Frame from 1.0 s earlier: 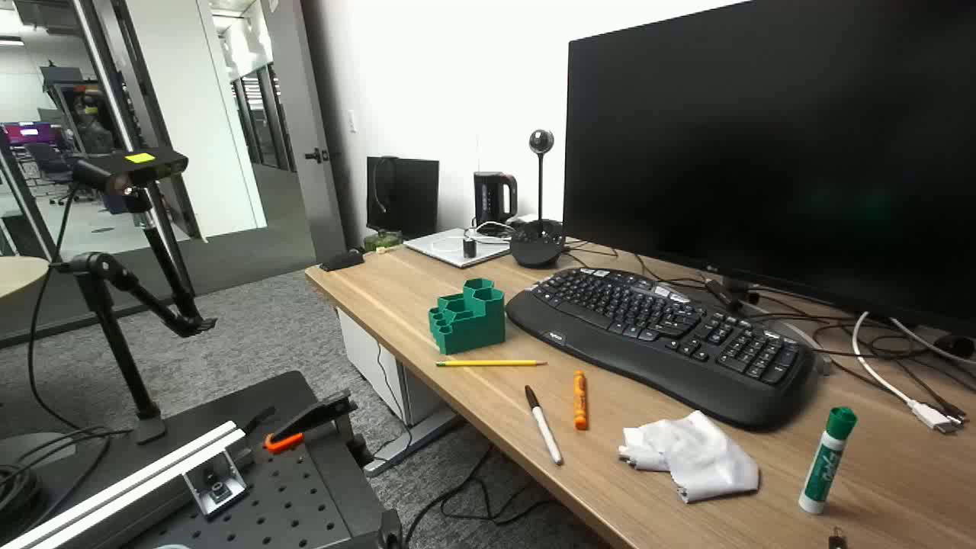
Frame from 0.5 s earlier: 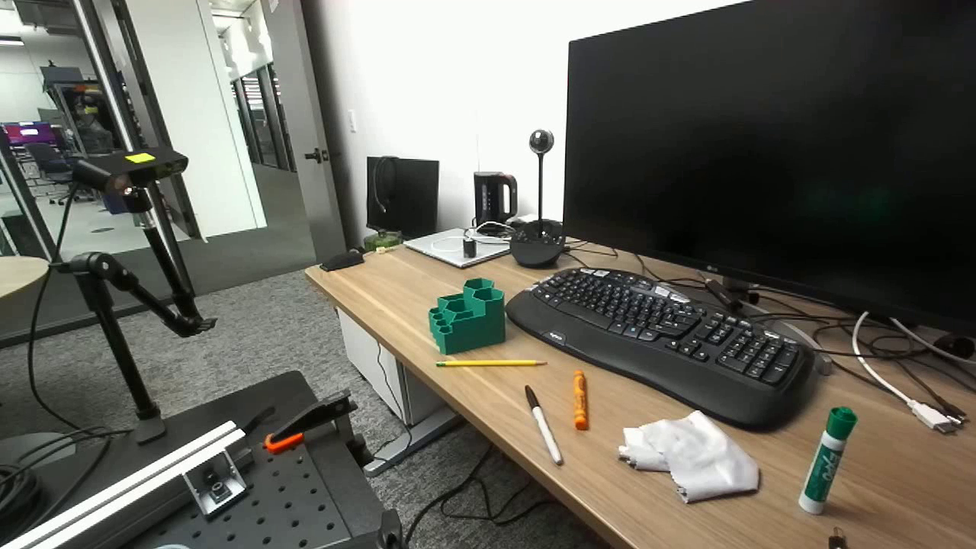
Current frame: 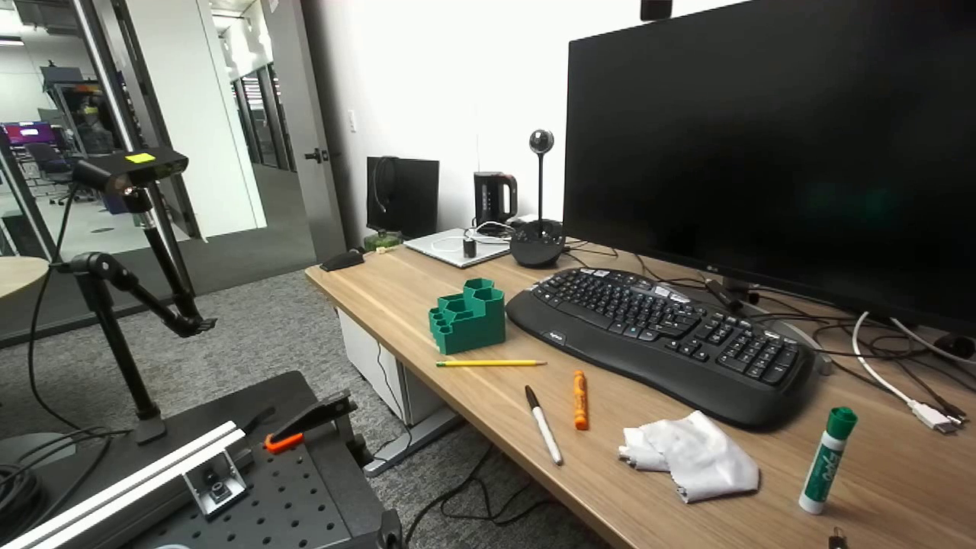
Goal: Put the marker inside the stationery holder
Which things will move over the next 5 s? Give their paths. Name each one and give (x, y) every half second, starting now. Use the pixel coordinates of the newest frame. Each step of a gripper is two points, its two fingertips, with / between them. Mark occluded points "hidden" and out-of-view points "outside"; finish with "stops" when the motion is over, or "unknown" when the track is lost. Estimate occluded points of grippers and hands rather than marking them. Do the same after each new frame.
green and white marker: (827, 461) (827, 461) (827, 461) (827, 461) (827, 461) (835, 468) (836, 417) (681, 310) (598, 281) (540, 273) (482, 265)
black robot gripper: (656, 17)/(741, 0) (729, 174)/(829, 190) (802, 330)/(918, 380) (824, 400)/(944, 459) (810, 413)/(902, 458) (822, 427)/(868, 448) (820, 379)/(841, 388) (668, 280)/(684, 285) (586, 255)/(601, 259) (528, 250)/(542, 253) (470, 246)/(483, 247)

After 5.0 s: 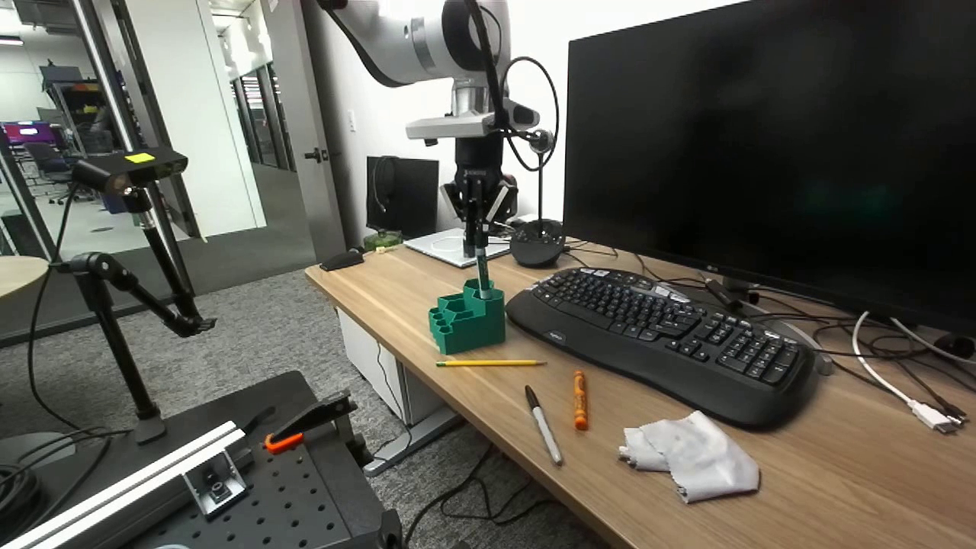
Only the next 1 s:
green and white marker: (482, 265) (488, 301) (491, 308)

